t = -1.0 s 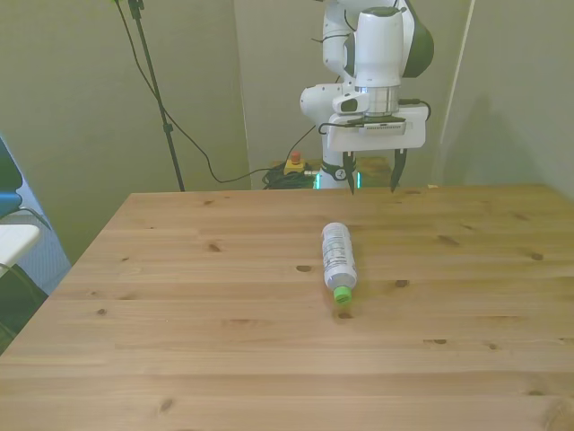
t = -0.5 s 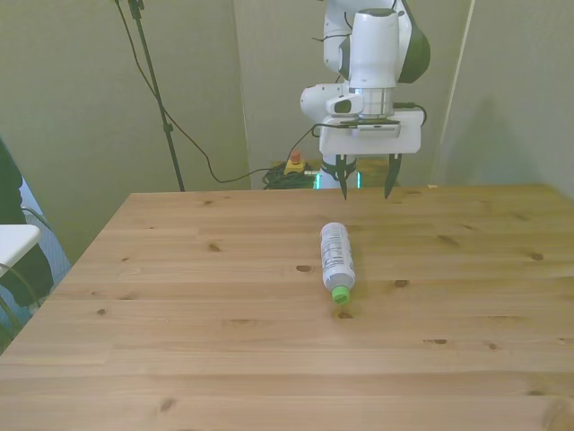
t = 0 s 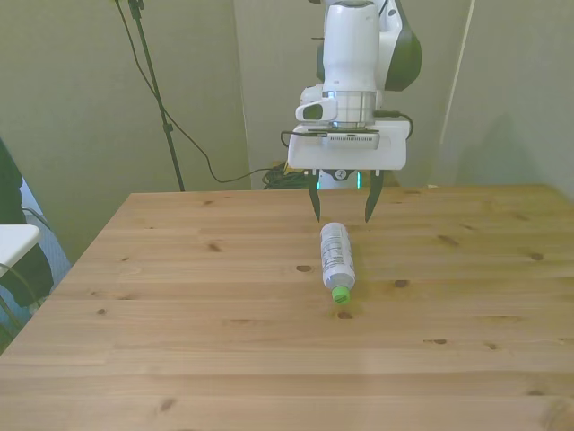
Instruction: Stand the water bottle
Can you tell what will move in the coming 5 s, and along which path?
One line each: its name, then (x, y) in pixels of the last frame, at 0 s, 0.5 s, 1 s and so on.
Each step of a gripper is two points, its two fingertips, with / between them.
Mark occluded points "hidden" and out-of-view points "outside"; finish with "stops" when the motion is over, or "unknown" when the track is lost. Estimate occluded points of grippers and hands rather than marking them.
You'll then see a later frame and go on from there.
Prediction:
white plastic bottle with green cap: (337, 260) (337, 260) (337, 260) (337, 260) (338, 260) (344, 260) (351, 254) (333, 245) (301, 249) (262, 275) (260, 298)
gripper: (321, 218)/(365, 219) (326, 261)/(372, 262) (322, 293)/(366, 296) (321, 296)/(365, 301) (325, 297)/(357, 300) (337, 297)/(350, 298) (340, 283)/(354, 286) (318, 231)/(331, 237) (279, 217)/(291, 224) (239, 233)/(249, 242) (250, 266)/(261, 276)

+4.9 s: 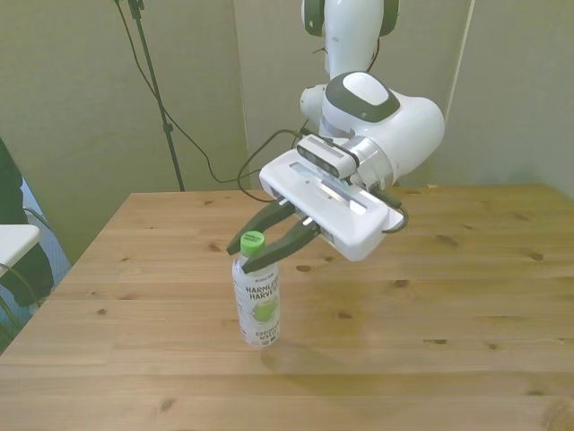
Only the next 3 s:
white plastic bottle with green cap: (257, 293) (276, 317) (288, 335) stops
gripper: (242, 254)/(252, 264) (263, 282)/(274, 293) (273, 296)/(286, 308) (275, 301)/(288, 312) (271, 294)/(297, 317) (282, 256)/(328, 284) (322, 215)/(374, 229)

